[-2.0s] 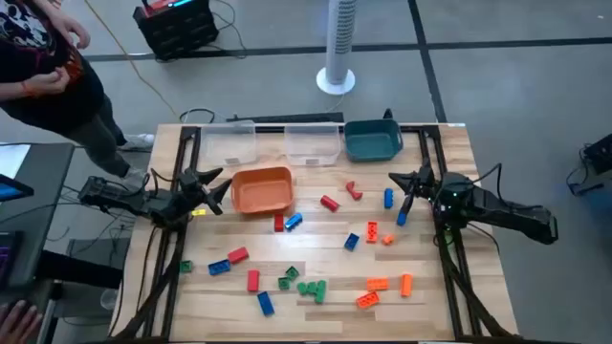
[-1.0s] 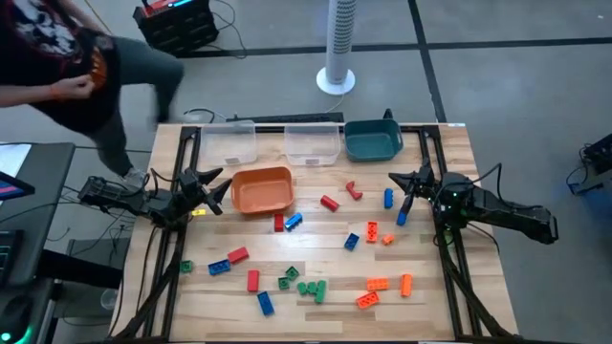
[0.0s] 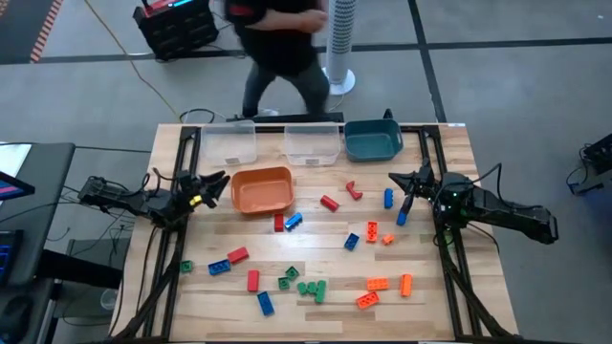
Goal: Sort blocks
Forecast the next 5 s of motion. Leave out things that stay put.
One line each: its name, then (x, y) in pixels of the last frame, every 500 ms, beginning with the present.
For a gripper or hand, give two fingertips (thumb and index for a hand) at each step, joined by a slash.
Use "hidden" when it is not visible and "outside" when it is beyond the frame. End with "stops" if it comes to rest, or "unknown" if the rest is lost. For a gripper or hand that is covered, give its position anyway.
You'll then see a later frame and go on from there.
hand on the left: (323, 13)/(325, 20) (412, 47)/(412, 54) (501, 81)/(499, 89) (514, 96)/(510, 103) (552, 93)/(545, 101) (520, 37)/(512, 44) (539, 34)/(529, 41) (550, 28)/(539, 38) (528, 14)/(518, 25) outside outside
hand on the right: outside outside (566, 115)/(564, 125) (549, 175)/(549, 184) (545, 193)/(549, 211) (531, 118)/(531, 130) (542, 61)/(538, 70) (548, 35)/(544, 43) (508, 17)/(503, 25) (435, 2)/(432, 9) outside
robot's left gripper: (225, 173)/(230, 177) (228, 176)/(231, 179) (229, 178)/(230, 177) (229, 178)/(230, 177) (224, 170)/(225, 176) (218, 166)/(218, 176) (222, 167)/(227, 179) (221, 168)/(228, 177) (222, 168)/(229, 178) (226, 174)/(234, 186) (229, 181)/(236, 193)
robot's right gripper: (389, 175)/(389, 175) (389, 175)/(389, 175) (389, 173)/(389, 173) (389, 173)/(389, 172) (390, 171)/(390, 171) (390, 172)/(390, 171) (386, 181)/(387, 180) (387, 187)/(389, 184) (377, 186)/(380, 183) (381, 201)/(387, 196) (385, 195)/(403, 188)

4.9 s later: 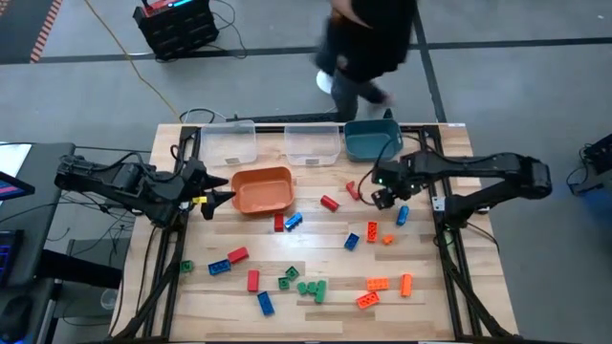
blue block: hidden hidden (388, 199) hidden (361, 144) stops
rounded blue block: (403, 216) (403, 216) (403, 216) (403, 216) (403, 216) (403, 216) (403, 216) (403, 216) (404, 217) (391, 210) hidden
robot's right gripper: (385, 200)/(402, 193) (380, 196)/(398, 192) (383, 200)/(396, 197) (374, 186)/(376, 185) (367, 146)/(370, 145) (363, 140)/(373, 135) (379, 181)/(393, 175) (399, 212)/(414, 212) (397, 215)/(412, 215) (383, 204)/(385, 204) (377, 140)/(380, 140)

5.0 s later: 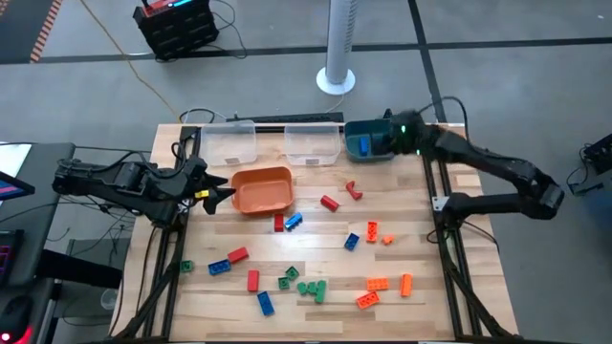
red block: (238, 255) (238, 255) (238, 255) (238, 255) hidden hidden (258, 192) hidden hidden (253, 202) (253, 202)
robot's left gripper: (228, 180)/(236, 189) (229, 187)/(235, 197) (226, 246)/(228, 260) (230, 248)/(236, 263) (232, 247)/(238, 262) (236, 254)/(239, 261) (256, 211)/(260, 216) (251, 193)/(255, 198) (255, 181)/(263, 192) (232, 229)/(237, 244) (214, 262)/(219, 279)
robot's right gripper: (377, 140)/(380, 140) (370, 137)/(375, 136) (365, 120)/(376, 115) (377, 121)/(387, 113) (377, 127)/(386, 118) (376, 129)/(384, 120) (373, 130)/(382, 121) (364, 137)/(374, 130) (366, 140)/(375, 131) stops

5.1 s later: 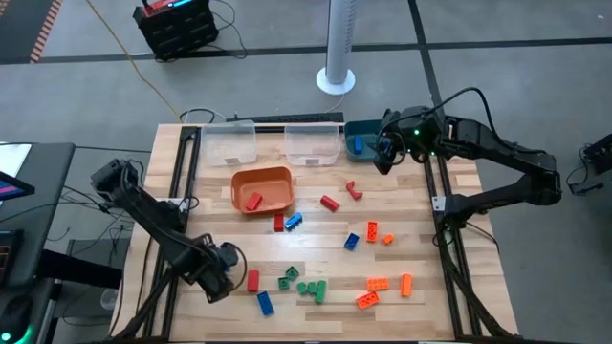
wide blue block: hidden (219, 268) (219, 267) (219, 266) (265, 247) (305, 209) (304, 213) (302, 216) (304, 214) (305, 213) (311, 209)
robot's left gripper: (214, 262)/(220, 279) (211, 258)/(215, 272) (213, 261)/(217, 275) (215, 265)/(217, 272) (264, 245)/(267, 252) (303, 214)/(305, 218) (303, 224)/(304, 226) (298, 224)/(299, 226) (301, 220)/(302, 222) (302, 219)/(303, 220) (301, 215)/(303, 216)
robot's right gripper: (366, 145)/(374, 133) (363, 155)/(370, 143) (363, 152)/(371, 141) (363, 152)/(371, 141) (350, 172)/(351, 157) (338, 211)/(332, 195) (316, 214)/(310, 198) (315, 218)/(309, 204) (313, 221)/(306, 204) (307, 222)/(300, 209) (311, 215)/(309, 210)

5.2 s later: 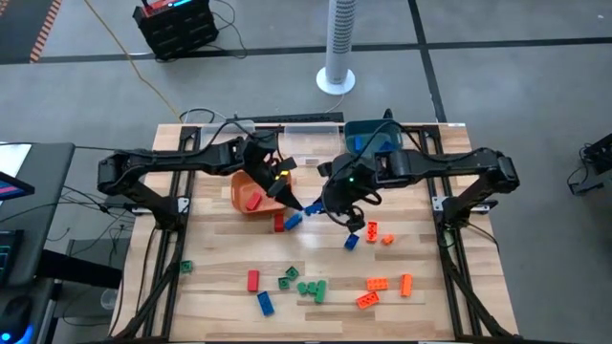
wide blue block: (315, 207) (347, 160) (368, 137) (365, 146) (368, 148) (368, 148) (368, 148) (368, 148) hidden hidden hidden
red block: (252, 280) (252, 280) (252, 280) (252, 280) (252, 280) (252, 280) (251, 279) (250, 279) hidden (251, 198) (249, 200)
robot's left gripper: (300, 208)/(302, 210) (301, 205)/(306, 211) (271, 198)/(280, 209) (251, 239)/(257, 253) (234, 267)/(241, 282) (242, 279)/(258, 284) (247, 279)/(262, 284) (254, 258)/(261, 261) (250, 191)/(256, 195) (247, 196)/(252, 201) (254, 190)/(264, 199)
robot's right gripper: (320, 212)/(317, 205) (350, 159)/(351, 154) (372, 139)/(376, 136) (366, 151)/(372, 146) (364, 132)/(374, 124) (364, 134)/(373, 123) (360, 140)/(368, 127) (355, 151)/(362, 138) (340, 156)/(347, 142) (347, 157)/(355, 145) (348, 155)/(356, 142)

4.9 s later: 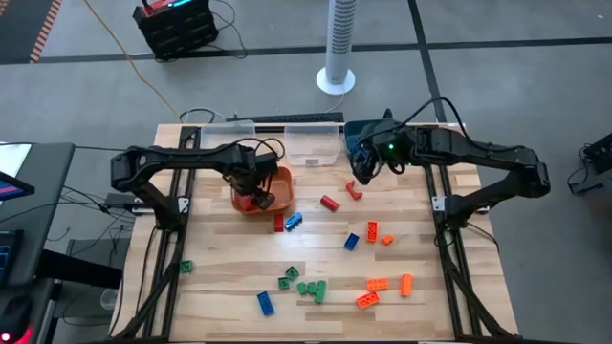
robot's left gripper: (248, 194)/(258, 203) (254, 220)/(261, 234) (208, 259)/(215, 273) (180, 259)/(185, 274) (183, 253)/(185, 269) (182, 257)/(183, 273) (185, 260)/(187, 274) (183, 263)/(184, 271) (219, 255)/(221, 263) (284, 201)/(289, 208) (274, 164)/(280, 169)
robot's right gripper: (348, 155)/(356, 143) (349, 160)/(356, 146) (346, 158)/(353, 144) (345, 159)/(353, 145) (345, 157)/(353, 145) (345, 157)/(354, 145) (345, 157)/(354, 145) (345, 157)/(353, 145) (345, 158)/(353, 145) (341, 175)/(346, 161) (342, 194)/(346, 180)

